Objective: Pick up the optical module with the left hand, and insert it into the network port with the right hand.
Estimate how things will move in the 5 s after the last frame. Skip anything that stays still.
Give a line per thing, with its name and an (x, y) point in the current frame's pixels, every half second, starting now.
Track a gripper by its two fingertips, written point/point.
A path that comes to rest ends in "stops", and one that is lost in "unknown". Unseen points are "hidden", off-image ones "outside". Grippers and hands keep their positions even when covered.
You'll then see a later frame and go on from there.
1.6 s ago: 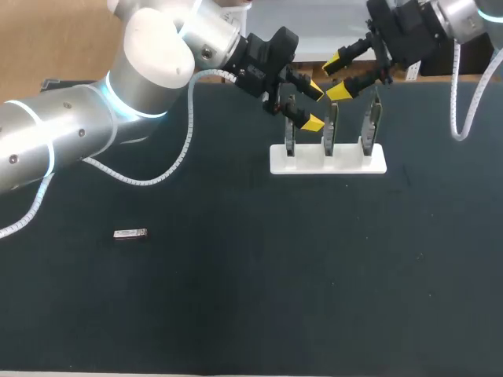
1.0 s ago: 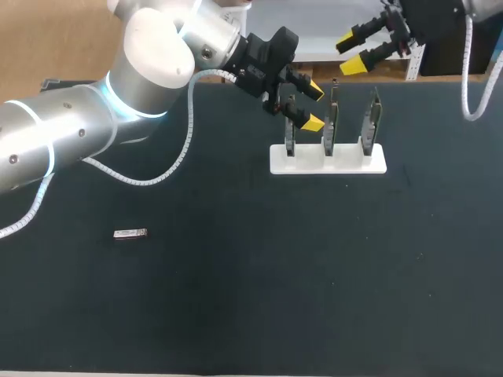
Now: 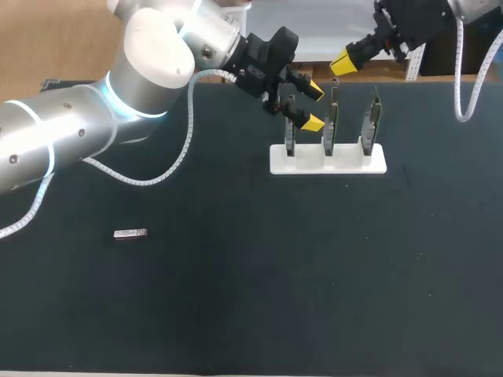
silver optical module: (334, 93) (333, 99) (332, 104) stops
robot's right gripper: (334, 71)/(334, 71) (333, 79)/(332, 79) (331, 90)/(331, 90) (333, 94)/(333, 94) (331, 94)/(331, 94) (339, 60)/(339, 60) (389, 64)/(389, 64) (408, 78)/(408, 78) (409, 84)/(409, 84) (407, 84)/(406, 84) (402, 85)/(402, 85)

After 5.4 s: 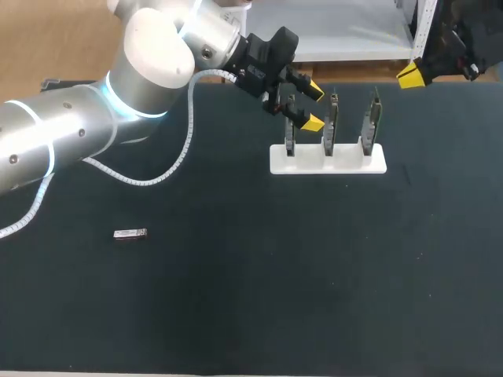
silver optical module: (130, 234) (130, 234) (130, 234) (130, 234) (130, 234) (130, 234) (130, 234) (130, 234) (131, 235) (134, 238) (146, 208)
robot's left gripper: (321, 98)/(321, 126) (321, 95)/(320, 123) (294, 64)/(288, 96) (200, 90)/(193, 123) (143, 162)/(140, 200) (122, 198)/(118, 240) (122, 216)/(118, 257) (118, 222)/(116, 262) (121, 227)/(118, 266) (118, 240)/(117, 255) (124, 236)/(124, 242)
robot's right gripper: (399, 83)/(399, 83) (404, 94)/(395, 75) (406, 98)/(393, 72) stops

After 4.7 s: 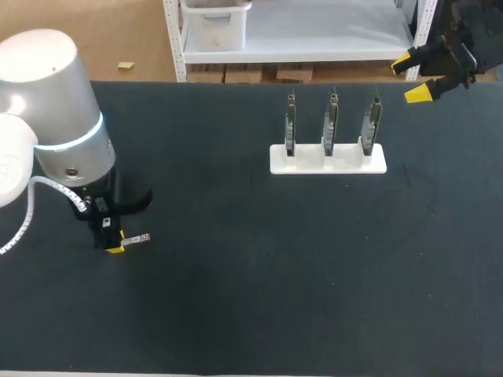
silver optical module: (134, 240) (153, 187) (192, 133) (243, 79) (291, 37) (326, 41) (361, 45) (374, 49) (381, 53) (387, 57) (387, 65)
robot's left gripper: (118, 245)/(118, 250) (134, 212)/(135, 217) (165, 128)/(167, 133) (227, 70)/(229, 74) (291, 51)/(291, 56) (337, 53)/(337, 58) (363, 60)/(364, 65) (380, 67)/(381, 71) (385, 69)/(387, 73) (385, 73)/(386, 77) (386, 81)/(387, 85)

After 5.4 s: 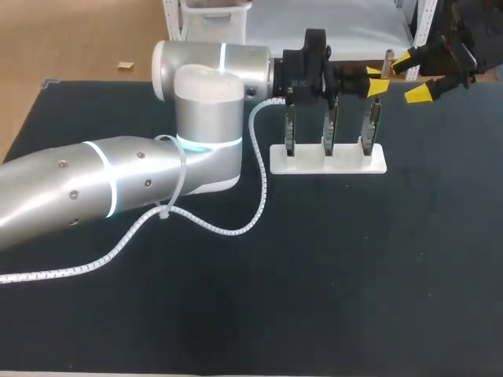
robot's right gripper: (406, 98)/(393, 72) (406, 98)/(393, 72) (406, 98)/(393, 72) (406, 98)/(393, 72) (407, 82)/(397, 55) (407, 69)/(397, 42) (401, 69)/(390, 43) (396, 68)/(386, 43) (393, 70)/(382, 45) (390, 69)/(381, 45) (386, 60)/(385, 55)

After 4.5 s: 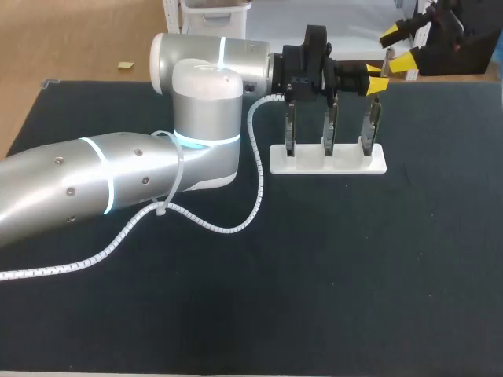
robot's left gripper: (385, 79)/(386, 83) (385, 79)/(386, 83) (384, 78)/(386, 85) (381, 72)/(387, 100) (368, 77)/(376, 108) (363, 85)/(371, 116) (360, 87)/(368, 118) (361, 94)/(369, 123) stops
robot's right gripper: (390, 69)/(381, 45) (386, 60)/(385, 55) (386, 59)/(385, 55) (387, 57)/(386, 53) (390, 56)/(389, 52) (390, 55)/(389, 51) (392, 58)/(390, 54) stops

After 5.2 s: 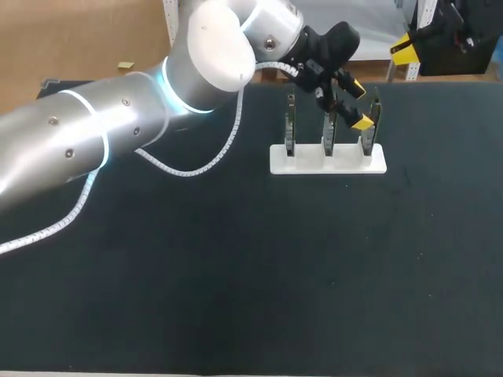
silver optical module: (392, 68) (391, 68) (391, 69) (390, 71) (387, 75) (383, 81) (380, 84) (379, 86) (377, 89) (377, 91) (376, 94)
robot's right gripper: (393, 60)/(392, 56) (392, 60)/(390, 55) (391, 61)/(389, 57) (390, 62)/(389, 58) (388, 68)/(386, 63) (385, 74)/(383, 70) (382, 76)/(380, 72) (379, 80)/(377, 76) (379, 82)/(377, 78) (378, 85)/(377, 81) (378, 87)/(376, 83)

